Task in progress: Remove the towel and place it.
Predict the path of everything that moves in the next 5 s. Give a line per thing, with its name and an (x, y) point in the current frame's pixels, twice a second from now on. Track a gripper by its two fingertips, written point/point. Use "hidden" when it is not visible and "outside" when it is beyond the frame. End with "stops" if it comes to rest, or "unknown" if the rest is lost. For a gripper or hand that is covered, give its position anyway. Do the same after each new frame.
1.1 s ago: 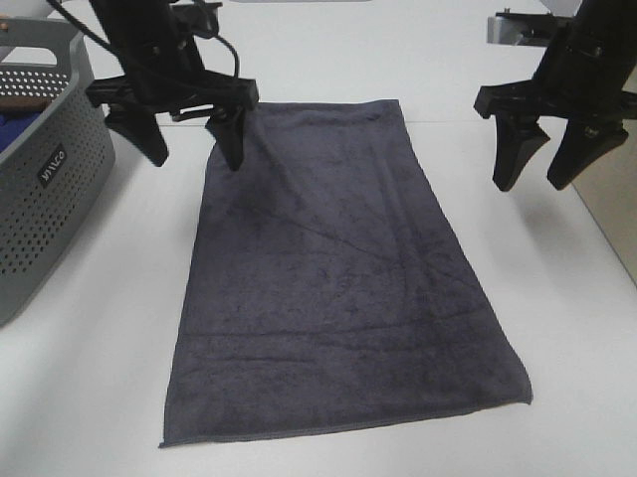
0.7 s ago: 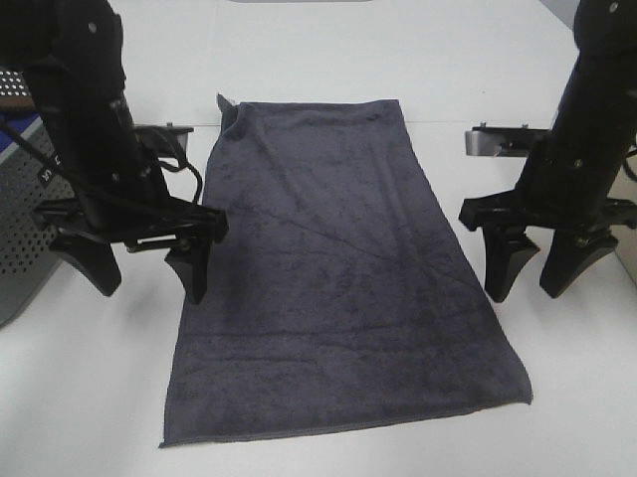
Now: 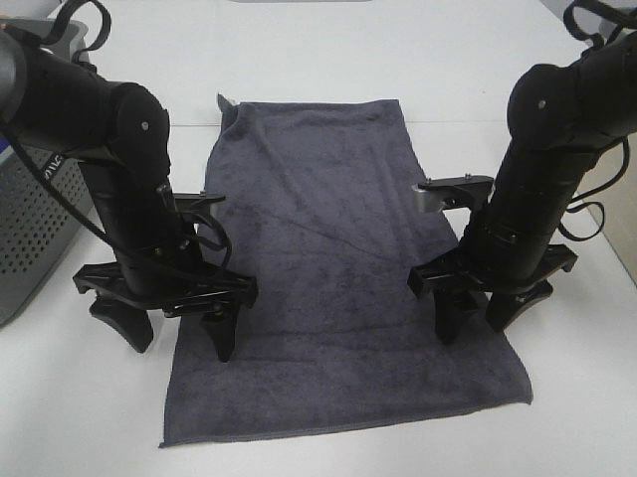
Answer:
dark gray towel: (335, 291) (335, 291) (335, 292) (334, 296) (332, 308) (337, 325) stops
left gripper: (141, 350)/(224, 359) (152, 366)/(227, 378) (149, 385)/(199, 394) (161, 396)/(176, 399) (152, 411)/(161, 412) (129, 428)/(147, 432) (107, 410)/(167, 427) (68, 312)/(128, 322) (28, 214)/(89, 216) (2, 149)/(63, 146) outside
right gripper: (446, 342)/(496, 329) (452, 349)/(495, 336) (466, 349)/(494, 340) (481, 362)/(492, 357) (490, 386)/(498, 383) (510, 434)/(522, 431) (496, 420)/(525, 416) (511, 304)/(562, 302) (526, 188)/(599, 188) (535, 111)/(623, 112) outside

